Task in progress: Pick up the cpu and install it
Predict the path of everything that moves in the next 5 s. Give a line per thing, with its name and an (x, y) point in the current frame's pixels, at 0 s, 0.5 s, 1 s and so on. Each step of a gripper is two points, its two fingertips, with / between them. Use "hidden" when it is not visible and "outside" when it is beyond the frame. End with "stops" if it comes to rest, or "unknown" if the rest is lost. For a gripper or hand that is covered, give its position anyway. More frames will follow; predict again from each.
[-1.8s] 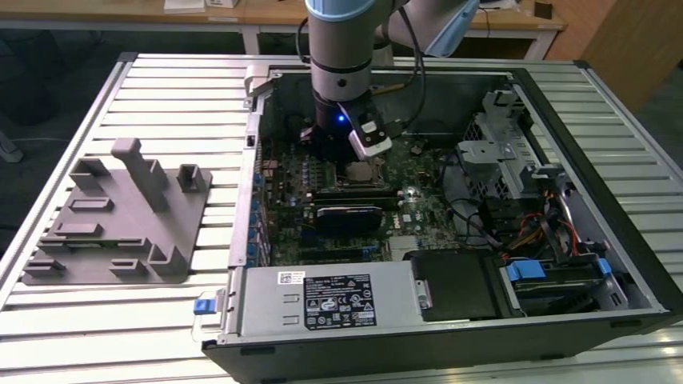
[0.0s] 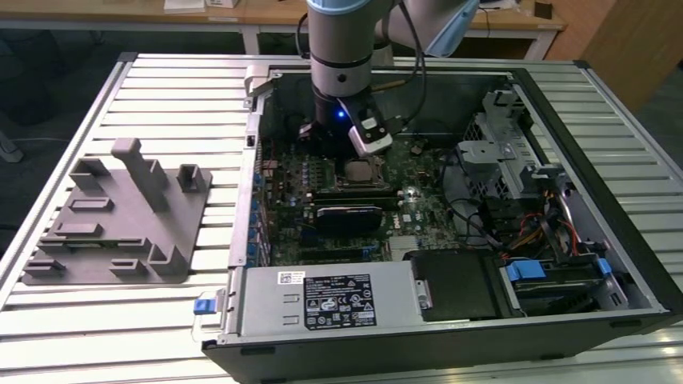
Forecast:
gripper: (339, 171)/(339, 171) (340, 168)/(339, 168) (340, 165)/(339, 165) (340, 164)/(340, 164) (346, 164)/(345, 164) (353, 164)/(353, 164) (360, 164)/(360, 164) (361, 164)/(361, 164) (361, 164)/(361, 164) (360, 164)/(360, 164) (356, 164)/(355, 164)

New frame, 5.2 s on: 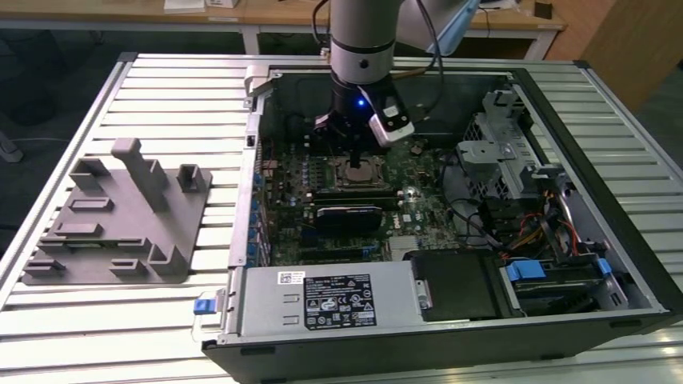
gripper: (354, 164)/(353, 164) (347, 164)/(347, 164) (338, 164)/(338, 164) (330, 164)/(330, 164) (329, 164)/(329, 164) (329, 160)/(329, 160) (330, 155)/(329, 155) (330, 150)/(330, 150) (330, 150)/(329, 150) (324, 150)/(324, 150) (319, 149)/(319, 149)

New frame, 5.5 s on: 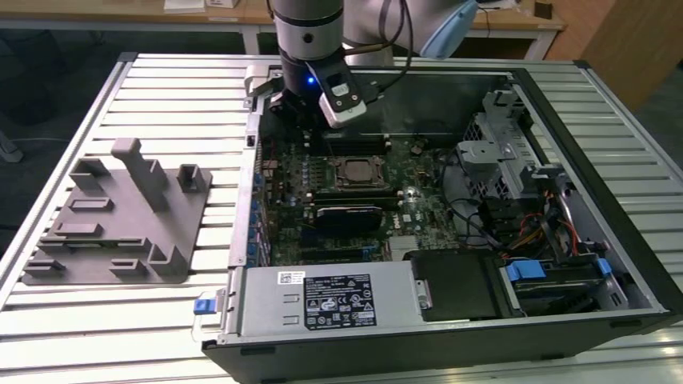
metal CPU socket lever: (327, 148) (327, 148) (327, 148) (327, 148) (327, 148) (330, 147) (338, 147) (350, 150) stops
gripper: (318, 144)/(317, 144) (317, 137)/(316, 137) (316, 130)/(316, 130) (316, 130)/(316, 130) (317, 131)/(317, 131) (321, 132)/(321, 132) (328, 133)/(328, 133) (336, 133)/(336, 133) (341, 133)/(341, 133) stops

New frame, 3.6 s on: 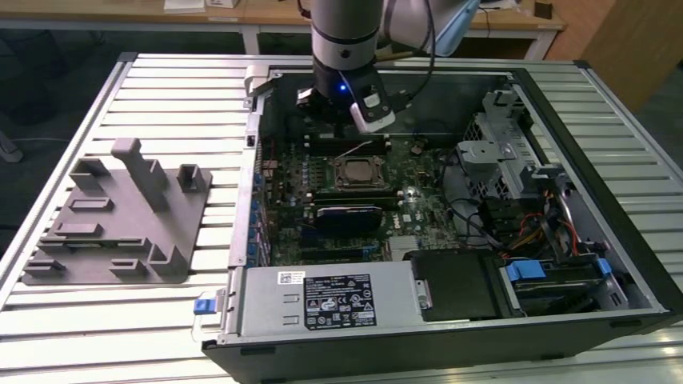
gripper: (338, 133)/(338, 133) (341, 133)/(341, 133) (342, 134)/(342, 134) (346, 135)/(345, 135) (348, 137)/(348, 137) (350, 139)/(350, 139) (351, 139)/(350, 139) (351, 141)/(351, 141) (353, 143)/(353, 143) stops

